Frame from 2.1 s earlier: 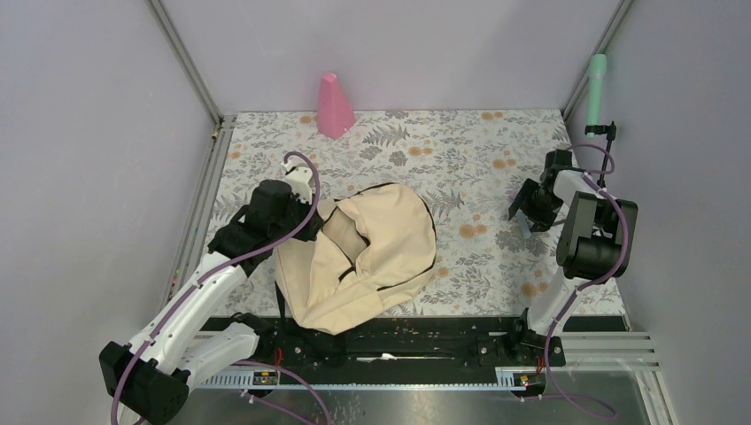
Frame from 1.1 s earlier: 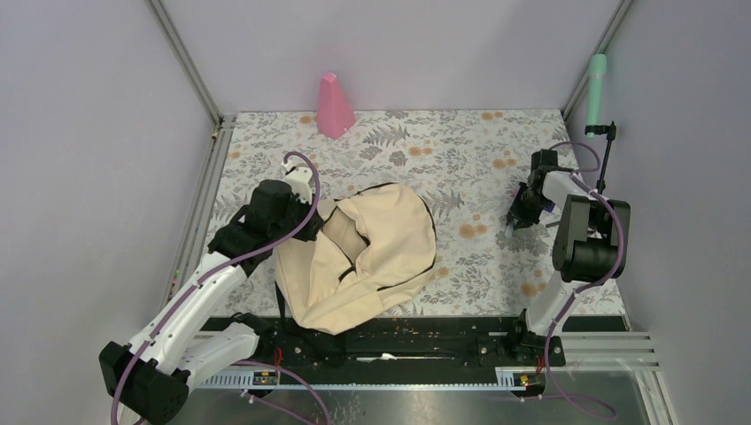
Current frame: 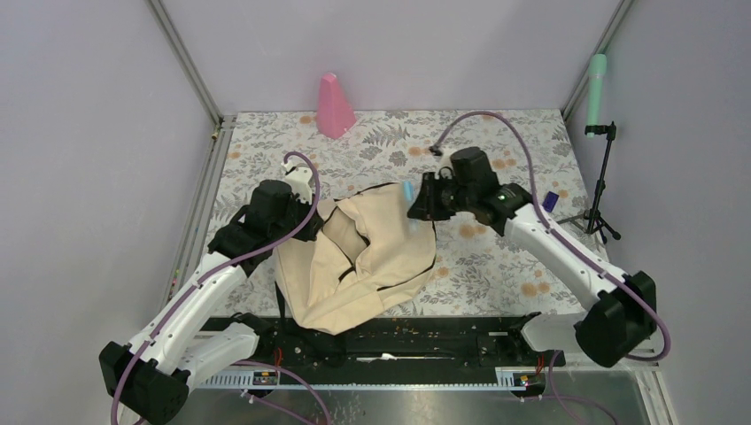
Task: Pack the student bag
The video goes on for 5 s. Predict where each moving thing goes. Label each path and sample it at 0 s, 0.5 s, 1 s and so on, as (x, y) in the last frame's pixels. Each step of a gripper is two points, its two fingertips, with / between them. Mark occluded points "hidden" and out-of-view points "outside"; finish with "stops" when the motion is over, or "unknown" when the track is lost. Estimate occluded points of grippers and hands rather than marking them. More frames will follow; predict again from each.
light blue marker: (410, 202) (388, 210) (367, 219) (346, 228) (329, 235) hidden hidden hidden hidden hidden hidden
robot's right gripper: (409, 214)/(413, 213) (356, 243)/(359, 242) (345, 234)/(349, 233) (338, 250)/(342, 248) (330, 254)/(343, 249) (340, 249)/(354, 241) (409, 206)/(426, 201) (505, 200)/(523, 205) (526, 196)/(545, 205) (530, 200)/(547, 211) (525, 202)/(543, 214)

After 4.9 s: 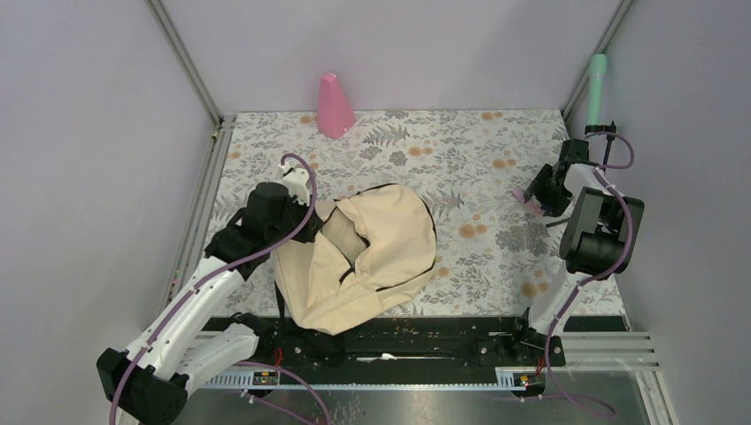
robot's right gripper: (526, 202)/(544, 213) (523, 200)/(543, 213) (522, 185)/(542, 201) (520, 189)/(542, 208) (514, 199)/(534, 216) (513, 212)/(530, 222) (518, 212)/(533, 218) (515, 212)/(529, 217) (515, 213)/(526, 216) (517, 216)/(529, 218) (520, 217)/(533, 219)

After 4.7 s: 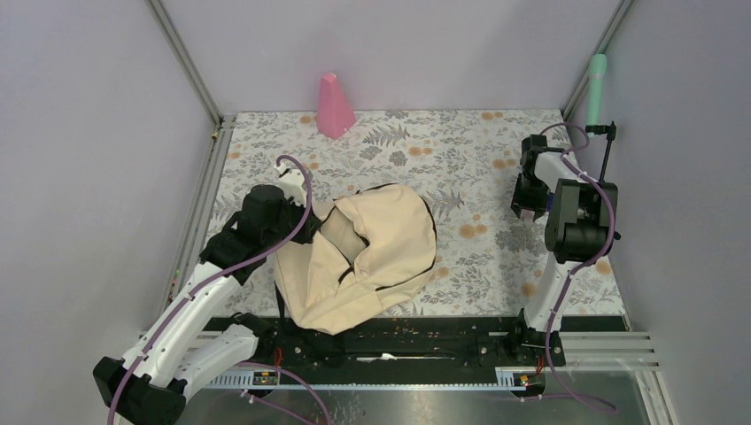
robot's right gripper: (520, 217)/(534, 219) (520, 216)/(531, 218) (513, 215)/(525, 217) (520, 197)/(543, 210) (508, 195)/(532, 209) (501, 199)/(526, 212) (495, 200)/(522, 213) (490, 195)/(518, 209) (510, 186)/(534, 205) (506, 182)/(531, 198) (500, 185)/(527, 199)

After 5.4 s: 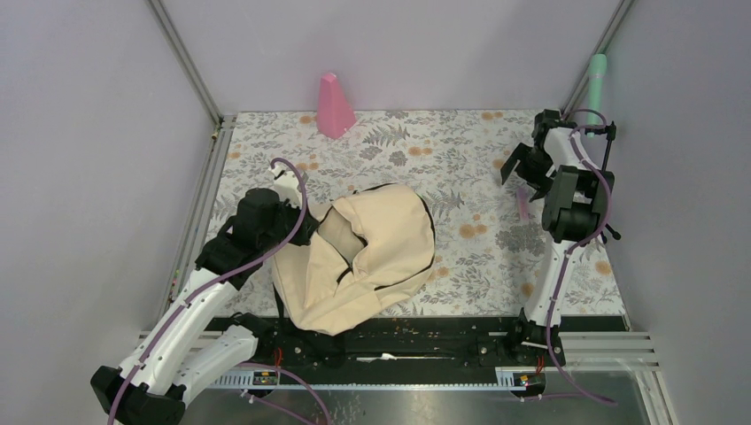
pink marker: (522, 204) (517, 204) (508, 203) (503, 203) hidden (426, 196) (374, 207) (345, 232) (325, 229) (330, 218) (325, 232)
robot's right gripper: (504, 184)/(530, 200) (497, 196)/(522, 213) (491, 202)/(507, 213) (496, 207)/(501, 211) (495, 207)/(501, 210) (451, 216)/(457, 217) (376, 232)/(382, 231) (345, 268)/(350, 266) (332, 254)/(338, 252) (341, 244)/(347, 242) (332, 257)/(337, 255)

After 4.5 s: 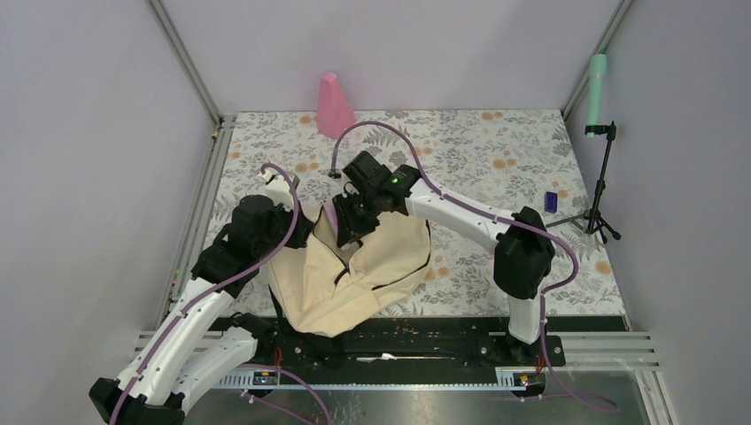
pink marker: (331, 217) (324, 233) hidden hidden hidden hidden hidden hidden hidden hidden hidden
robot's left gripper: (313, 223)/(313, 223) (313, 224)/(314, 224) (313, 224)/(314, 224) (310, 221)/(321, 224) (331, 232)/(354, 246) (329, 269)/(351, 274) (332, 276)/(348, 278) (342, 283)/(351, 283) (350, 287)/(351, 287) (354, 273)/(355, 273) (354, 266)/(354, 266)
robot's right gripper: (340, 244)/(346, 242) (332, 259)/(338, 257) (324, 260)/(344, 252) (341, 261)/(363, 248) (365, 287)/(384, 268) (371, 280)/(391, 262) (376, 280)/(395, 262) (374, 280)/(393, 263) (372, 279)/(391, 262) (362, 287)/(378, 268) (352, 287)/(369, 269)

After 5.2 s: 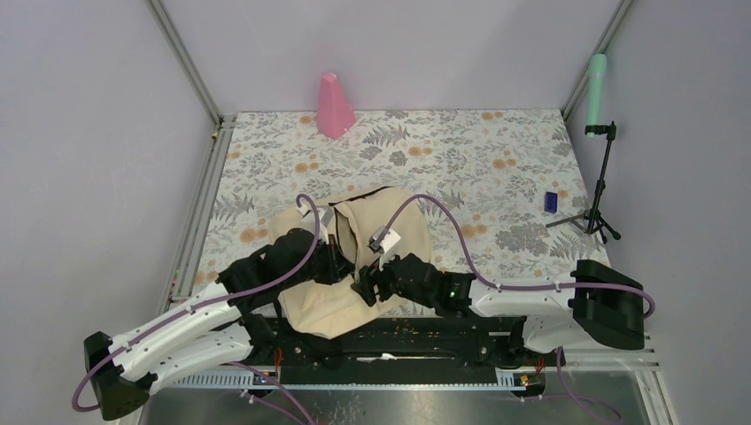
robot's left gripper: (353, 266)/(354, 266) (353, 265)/(354, 265) (354, 263)/(354, 263) (354, 257)/(355, 257) (350, 249)/(350, 249) (345, 231)/(346, 231) (342, 219)/(343, 219) (339, 209)/(340, 209) (336, 207)/(336, 207) (333, 211)/(333, 211) (304, 191)/(332, 180)
robot's right gripper: (351, 285)/(368, 269) (352, 279)/(365, 269) (353, 276)/(359, 271) (355, 273)/(355, 273) (356, 273)/(356, 273) (357, 276)/(357, 276) (360, 280)/(360, 280) (361, 280)/(361, 280) (364, 281)/(364, 281) (368, 280)/(368, 280) (358, 294)/(385, 268)

